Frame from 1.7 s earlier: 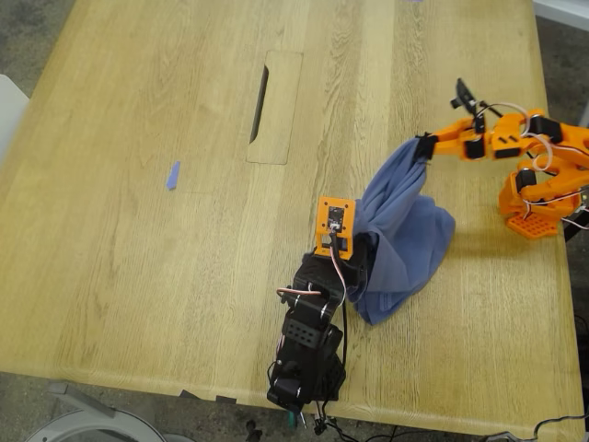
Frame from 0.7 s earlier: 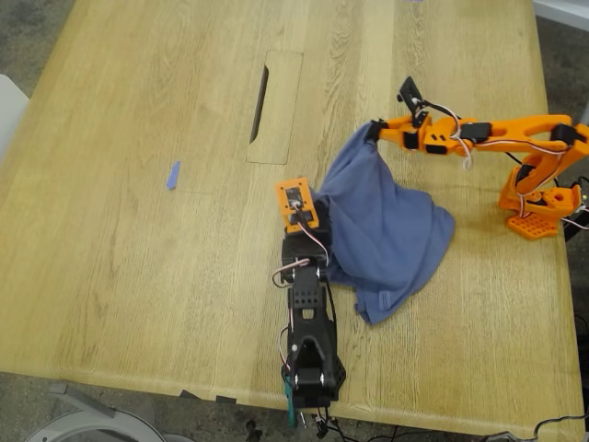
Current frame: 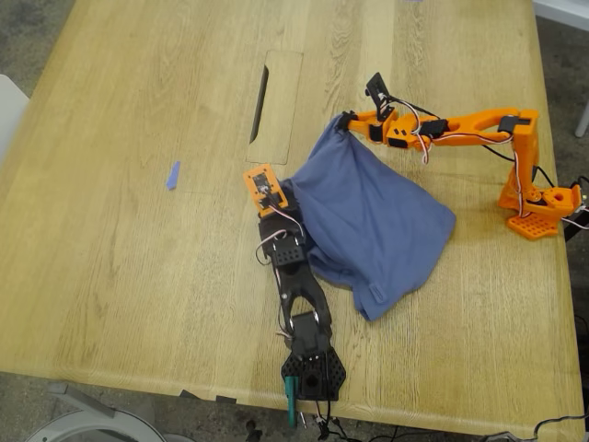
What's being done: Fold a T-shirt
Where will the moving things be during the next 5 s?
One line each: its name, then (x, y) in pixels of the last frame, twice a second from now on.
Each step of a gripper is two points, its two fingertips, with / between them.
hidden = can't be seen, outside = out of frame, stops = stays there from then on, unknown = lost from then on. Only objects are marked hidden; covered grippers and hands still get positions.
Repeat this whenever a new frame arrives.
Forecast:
blue T-shirt: (367, 219) (353, 204) (341, 190) (335, 181) (334, 179) (339, 182) (345, 189) (351, 197) (355, 201) (357, 206) (359, 211)
left gripper: (277, 184)/(283, 182) (263, 169)/(268, 167) (251, 156)/(257, 154) (245, 149)/(251, 146) (247, 147)/(253, 145) (260, 148)/(266, 147) (279, 156)/(284, 155) (295, 173)/(301, 172) (307, 187)/(313, 187) (322, 204)/(327, 204) (336, 220)/(341, 221)
right gripper: (340, 119)/(337, 126) (329, 104)/(326, 112) (322, 92)/(318, 99) (320, 80)/(316, 87) (324, 77)/(322, 84) (338, 77)/(336, 83) (360, 82)/(360, 89) (373, 98)/(375, 104) (384, 114)/(387, 119) (395, 129)/(398, 135) (406, 144)/(409, 150)

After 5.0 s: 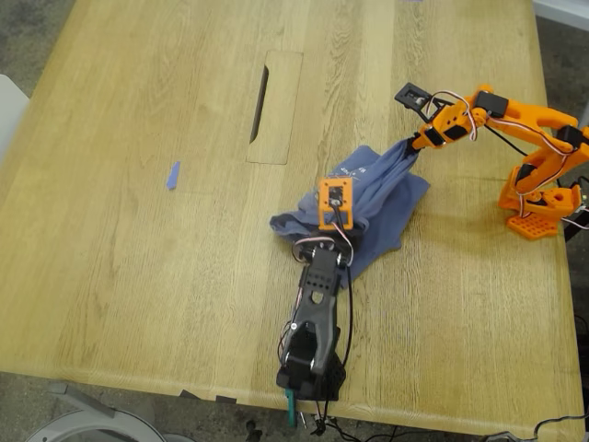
blue T-shirt: (359, 211) (360, 215) (361, 220) (362, 224) (363, 227) (363, 229) (363, 231) (364, 233) (364, 235) (364, 239) (364, 242)
left gripper: (336, 220)/(341, 221) (347, 234)/(352, 236) (358, 248)/(363, 251) (368, 261)/(373, 264) (371, 269)/(379, 273) (358, 275)/(377, 286) (333, 285)/(376, 305) (306, 295)/(369, 302) (299, 289)/(369, 291) (309, 272)/(381, 273) (334, 242)/(374, 242)
right gripper: (406, 144)/(409, 150) (411, 150)/(414, 157) (417, 157)/(419, 164) (422, 164)/(424, 172) (426, 174)/(426, 184) (440, 175)/(433, 199) (454, 183)/(446, 211) (462, 177)/(451, 204) (455, 176)/(452, 189) (447, 160)/(446, 168) (421, 157)/(422, 166)

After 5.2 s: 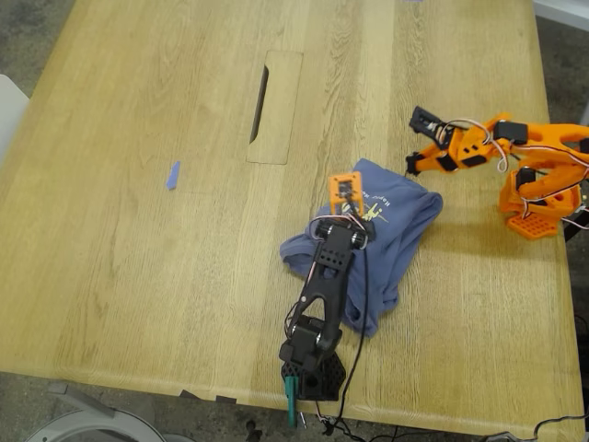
left gripper: (346, 227)/(366, 227) (350, 221)/(362, 220) (350, 219)/(356, 216) (337, 224)/(344, 221) (325, 230)/(331, 227) (362, 224)/(368, 222) (369, 228)/(375, 228) (346, 233)/(353, 232) (314, 237)/(319, 234) (278, 261)/(281, 257) (248, 290)/(250, 285)
right gripper: (407, 161)/(408, 170) (382, 184)/(384, 193) (367, 201)/(369, 209) (391, 194)/(393, 202) (414, 186)/(416, 194) (395, 171)/(396, 179) (373, 193)/(375, 201) (388, 209)/(391, 217) (411, 203)/(413, 211) (433, 175)/(434, 183) (466, 144)/(466, 149)

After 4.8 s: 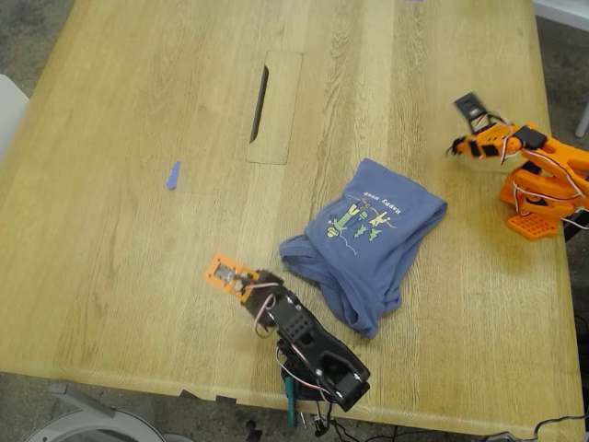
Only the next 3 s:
left gripper: (255, 280)/(258, 275) (237, 306)/(239, 300) (232, 328)/(233, 323) (237, 345)/(236, 340) (235, 351)/(234, 345) stops
right gripper: (450, 146)/(450, 153) (491, 140)/(489, 144) (525, 137)/(522, 140) (543, 139)/(540, 141) stops

